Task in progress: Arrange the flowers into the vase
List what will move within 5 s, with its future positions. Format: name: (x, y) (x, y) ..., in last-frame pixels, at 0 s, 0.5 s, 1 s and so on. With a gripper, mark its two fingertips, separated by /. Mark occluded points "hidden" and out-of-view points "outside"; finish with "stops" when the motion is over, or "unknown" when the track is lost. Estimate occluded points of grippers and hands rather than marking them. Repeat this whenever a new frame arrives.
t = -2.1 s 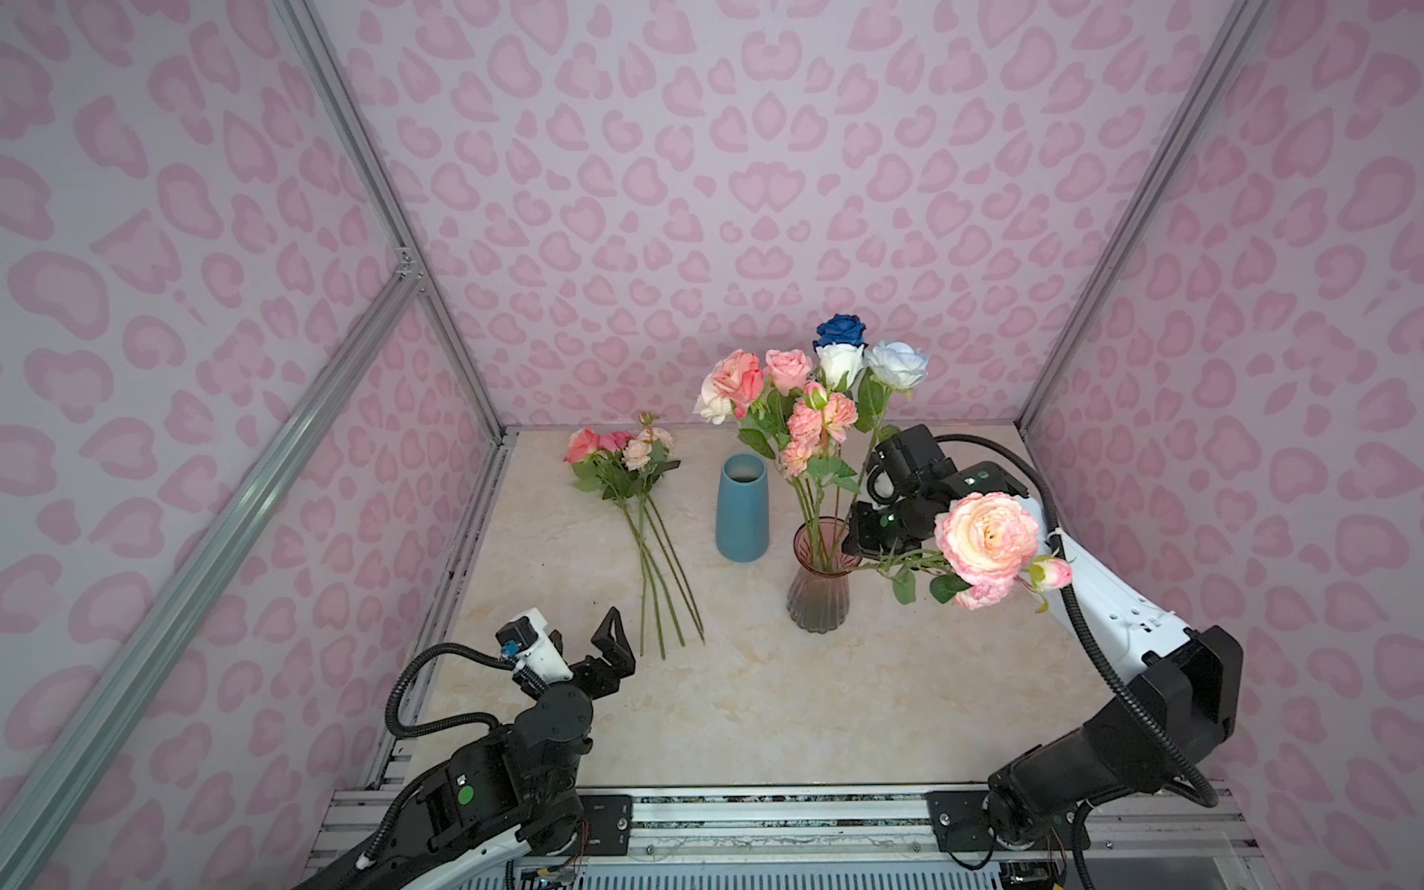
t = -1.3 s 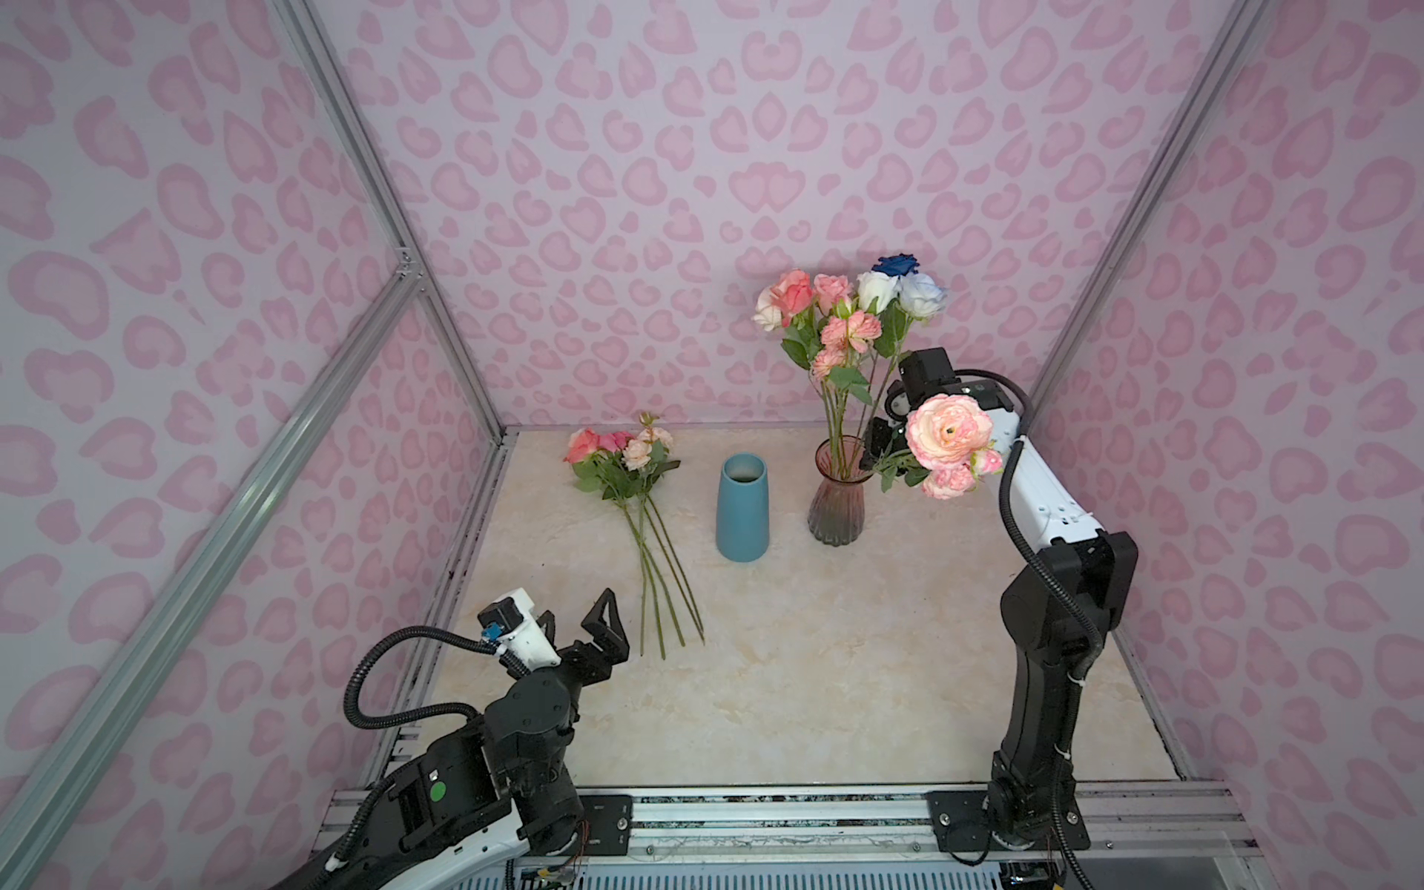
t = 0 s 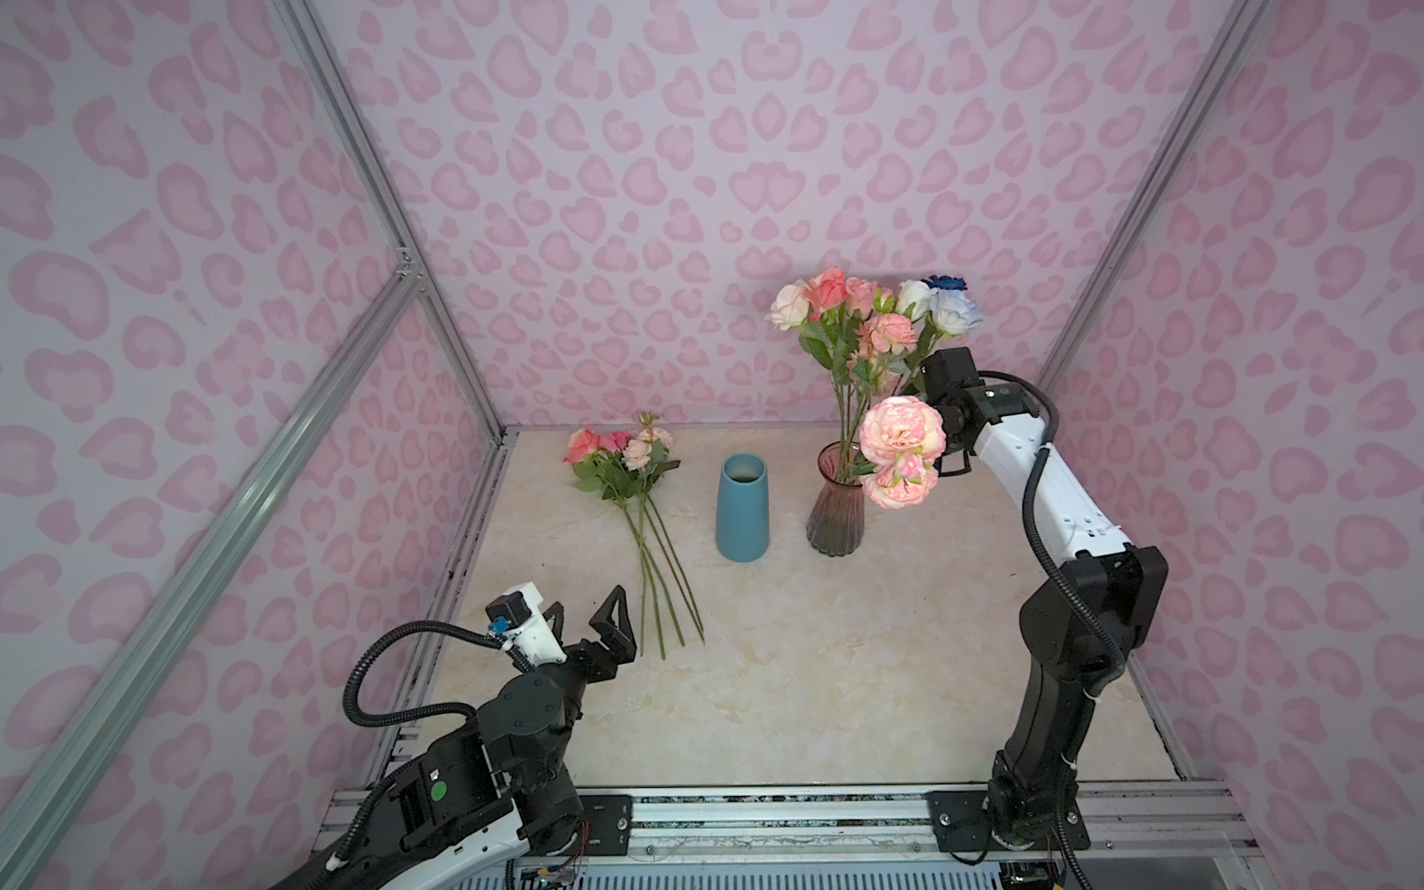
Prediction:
pale peach flower spray: (641, 503) (641, 503) (641, 503) (641, 503) (641, 503) (641, 503) (642, 500) (639, 442) (665, 400) (650, 376) (620, 358)
robot's left gripper: (563, 603)/(621, 589) (558, 597)/(619, 582) (566, 583)/(630, 567) (551, 552)/(606, 527) (618, 570)/(647, 562) (642, 584)/(649, 583) (643, 599)/(644, 599) (644, 549)/(647, 549) (676, 568)/(678, 569) (676, 551)/(679, 551) (689, 545)/(690, 545)
robot's right gripper: (865, 462)/(877, 468) (878, 474)/(893, 479) (914, 477)/(926, 483) (945, 545)/(952, 547) (881, 608)/(886, 609) (873, 606)/(878, 607) (852, 602)/(857, 603) (828, 594)/(832, 594) (773, 596)/(785, 594) (698, 622)/(714, 610) (692, 612)/(692, 612)

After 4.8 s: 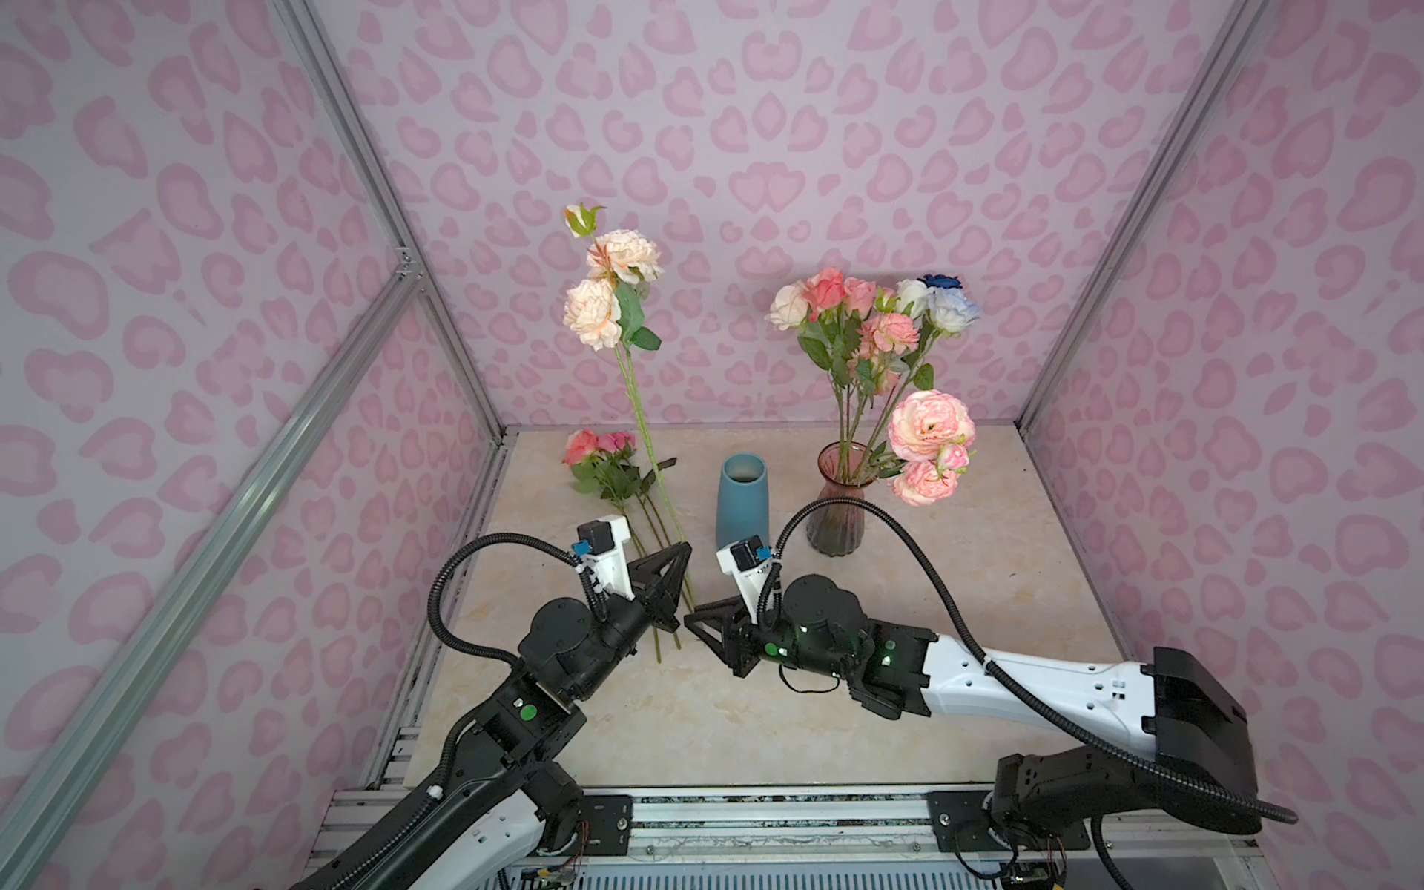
pale peach flower spray: (627, 360) (607, 397) (590, 550) (590, 550) (589, 549) (589, 544) (599, 541) (600, 450) (648, 307) (705, 243) (746, 297)
robot's left gripper: (687, 546)/(689, 546) (682, 543)/(692, 545) (675, 537)/(689, 539) (579, 588)/(608, 555) (607, 570)/(625, 541) (616, 553)/(622, 539) (615, 553)/(616, 550) (609, 491)/(611, 488) (655, 334)/(659, 334) (718, 294)/(723, 294) (731, 330)/(735, 331)
robot's right gripper: (686, 619)/(695, 612) (690, 613)/(691, 613) (700, 613)/(701, 612) (747, 600)/(749, 599) (776, 606)/(780, 604) (791, 602)/(795, 601) (797, 598)/(801, 596) (813, 600)/(818, 599) (836, 594)/(841, 593) (849, 592)/(854, 591) (859, 593)/(865, 593)

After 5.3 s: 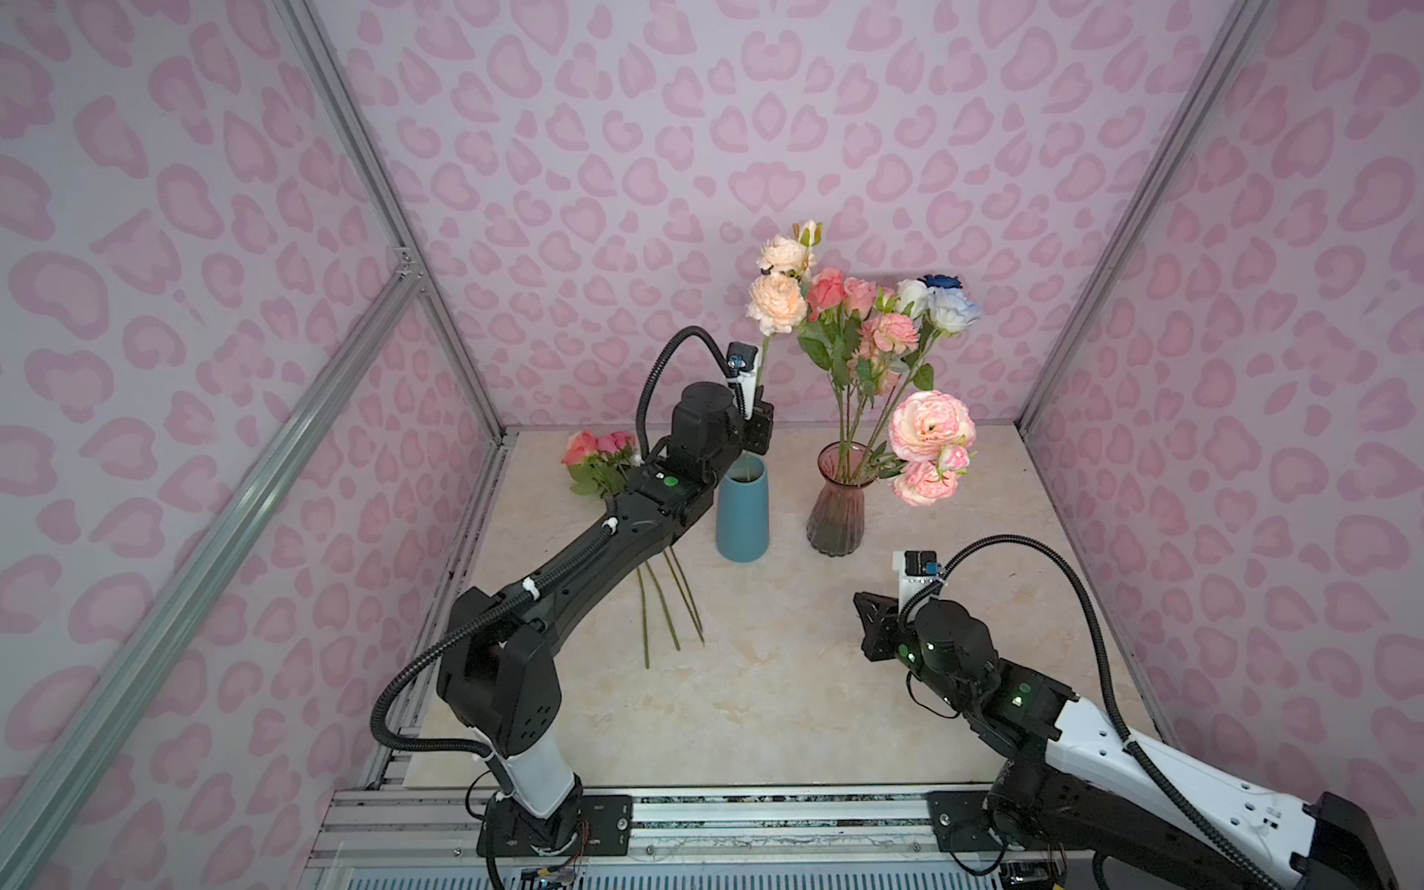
coral rose: (614, 521) (614, 521) (614, 521) (614, 521) (614, 521) (614, 521) (614, 520) (613, 518) (605, 498) (578, 368) (609, 254)
robot's left gripper: (759, 387)/(763, 389) (751, 413)/(768, 419) (707, 424)/(736, 432) (584, 487)/(610, 476) (613, 529)/(627, 521) (624, 543)/(637, 537) (628, 539)/(637, 535) (628, 548)/(630, 546) (621, 529)/(623, 528) (623, 451)/(625, 451) (648, 303)/(651, 303)
robot's right gripper: (855, 597)/(861, 596) (851, 599)/(857, 599) (846, 598)/(852, 598) (843, 599)/(849, 599) (836, 606)/(843, 606) (820, 601)/(834, 600) (789, 603)/(812, 598) (780, 601)/(802, 596) (777, 596)/(799, 592) (778, 587)/(799, 580) (780, 573)/(802, 566)

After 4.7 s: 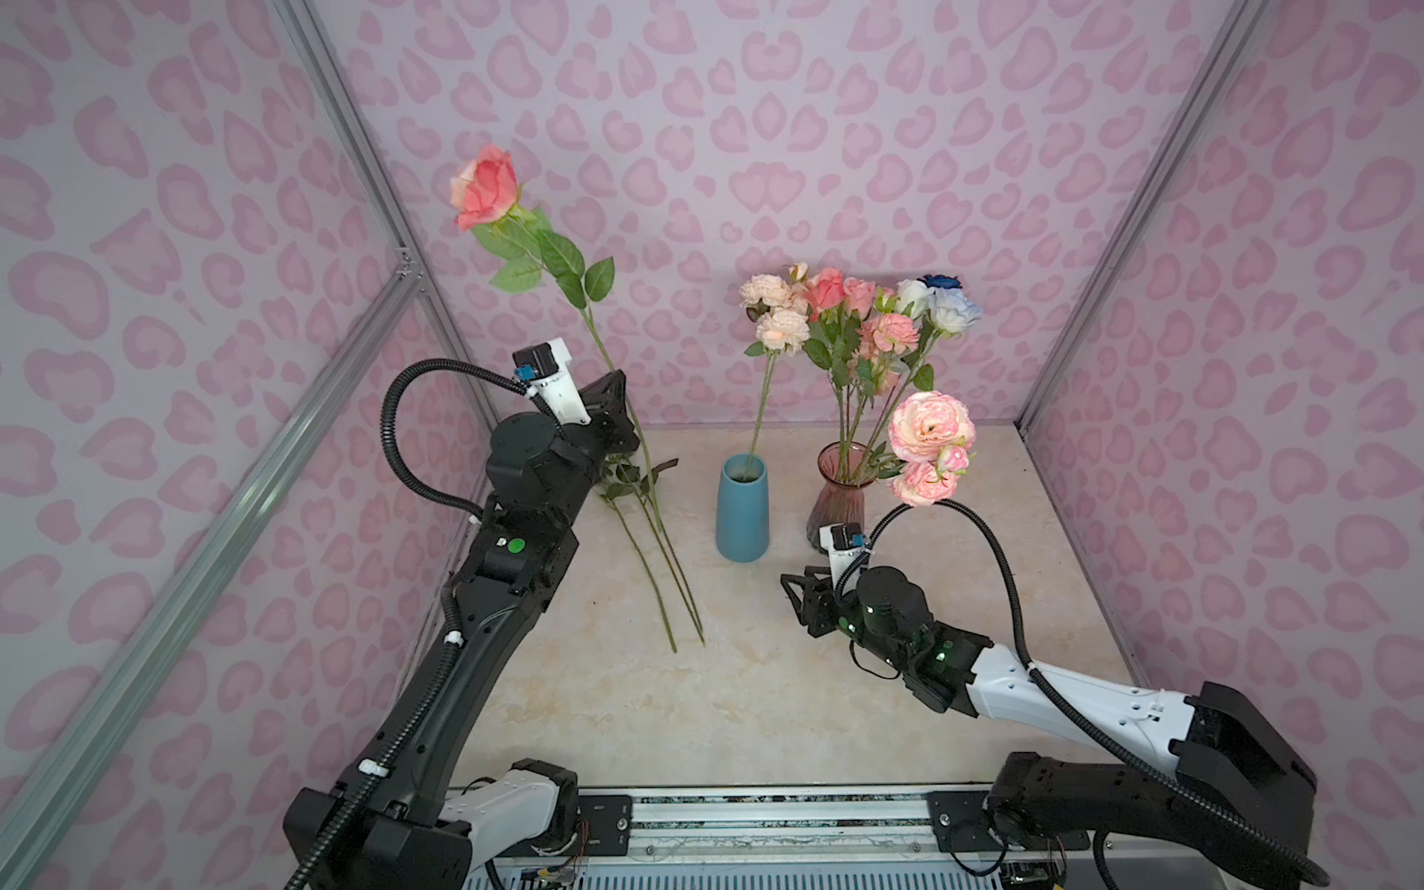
coral rose: (565, 298) (647, 216) (716, 269) (715, 321) (712, 368) (697, 393) (674, 405) (705, 396) (724, 385) (708, 389) (710, 387)
robot's left gripper: (621, 373)/(624, 373) (700, 302)/(703, 302) (743, 344)/(746, 344) (740, 402)/(743, 402) (734, 420)/(738, 420) (726, 431)/(746, 433) (715, 440)/(747, 446) (729, 445)/(763, 456) (717, 465)/(759, 479) (712, 454)/(755, 470) (680, 496)/(723, 514)
robot's right gripper: (782, 578)/(804, 571) (781, 569)/(803, 562) (789, 574)/(811, 568) (800, 587)/(830, 577) (799, 582)/(846, 569) stops

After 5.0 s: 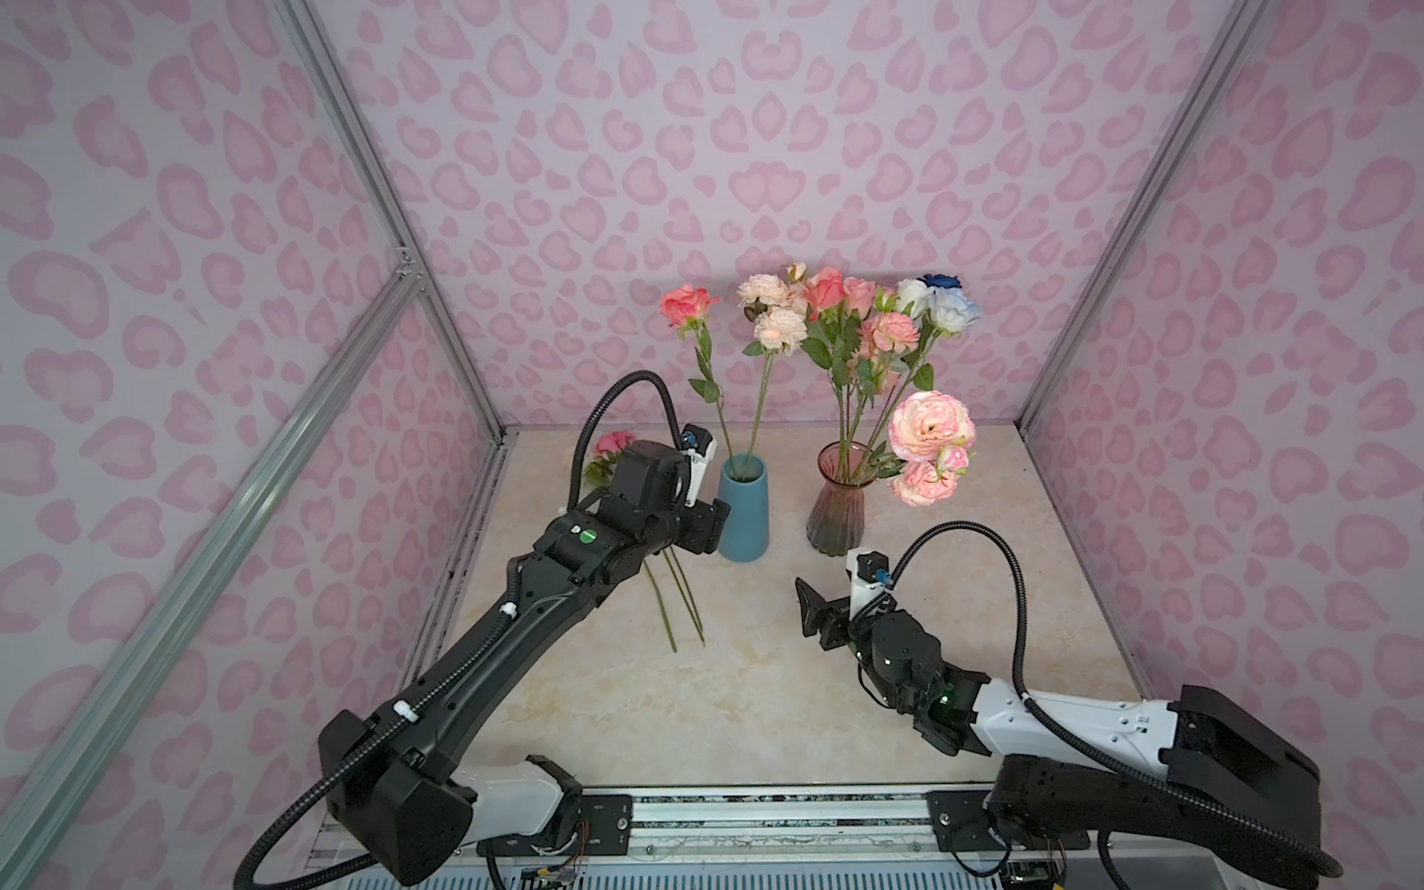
white rose: (623, 525) (623, 525) (623, 525) (623, 525) (618, 482) (612, 436) (662, 366) (711, 296) (743, 290) (749, 395) (744, 380)
robot's left gripper: (684, 492)/(726, 510) (619, 550)/(664, 553) (604, 558)/(631, 546) (620, 534)/(635, 525) (618, 514)/(620, 513) (631, 485)/(634, 485) (678, 420)/(681, 421) (732, 309)/(736, 310) (755, 345)/(761, 347) (746, 396)/(756, 398) (713, 400)/(734, 404)

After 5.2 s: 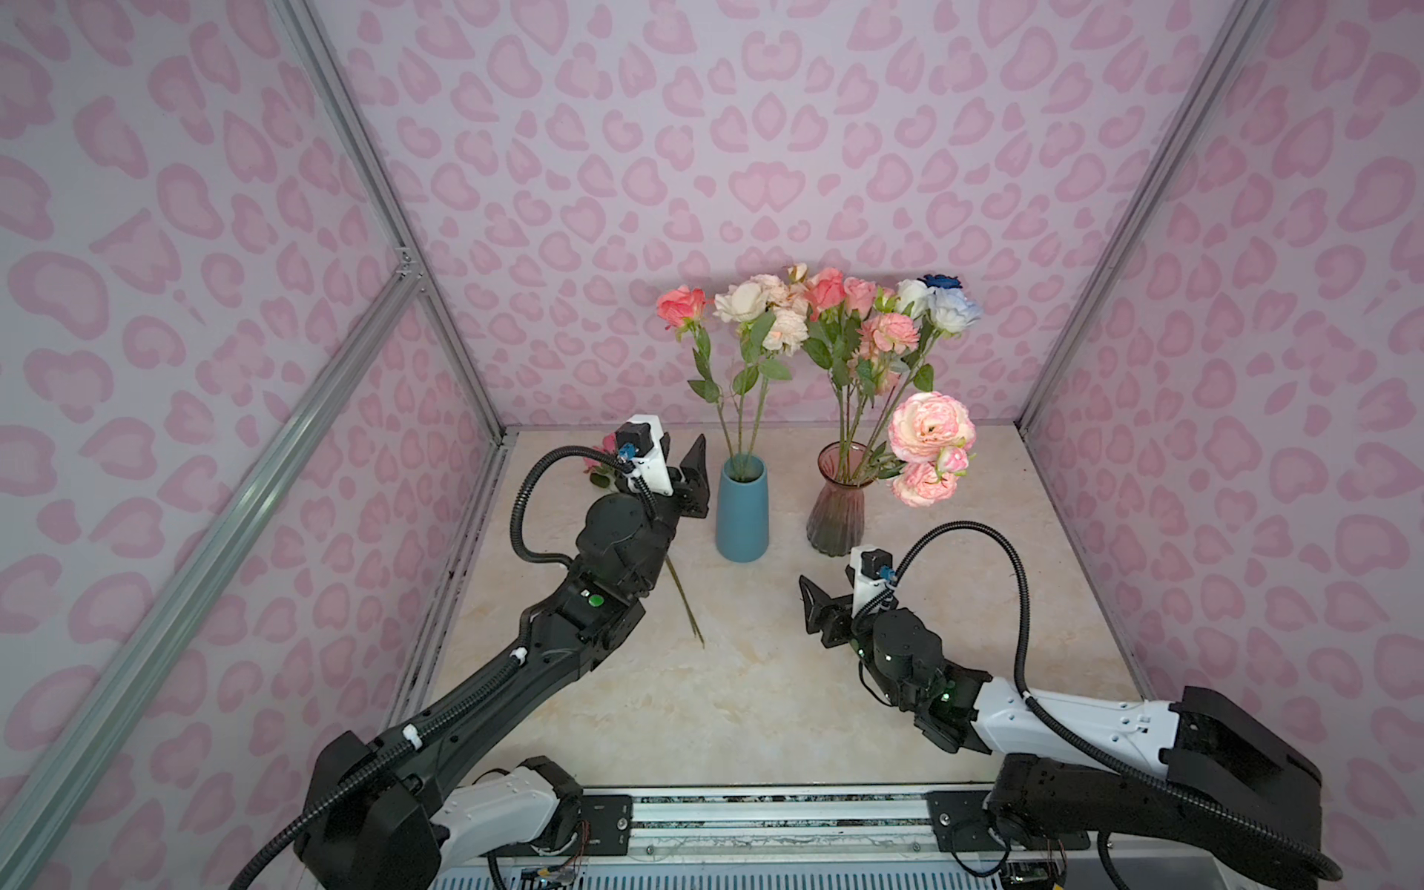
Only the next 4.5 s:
small pink rose: (641, 525) (641, 525) (641, 525) (641, 525) (641, 525) (641, 525) (643, 525) (650, 531) (648, 563) (647, 567)
robot's left gripper: (668, 437)/(702, 439) (601, 530)/(636, 517) (624, 535)/(651, 524) (642, 517)/(663, 510) (653, 516)/(662, 513) (649, 523)/(658, 520) (657, 523)/(659, 522) (657, 493)/(659, 492) (660, 534)/(662, 533) (669, 531)/(671, 531)
robot's right gripper: (802, 579)/(845, 570) (795, 581)/(838, 572) (791, 584)/(834, 575) (799, 579)/(842, 571) (797, 581)/(840, 573) (796, 581)/(839, 573) (796, 581)/(839, 572) (797, 580)/(840, 571) (765, 578)/(807, 564) (701, 592)/(738, 563)

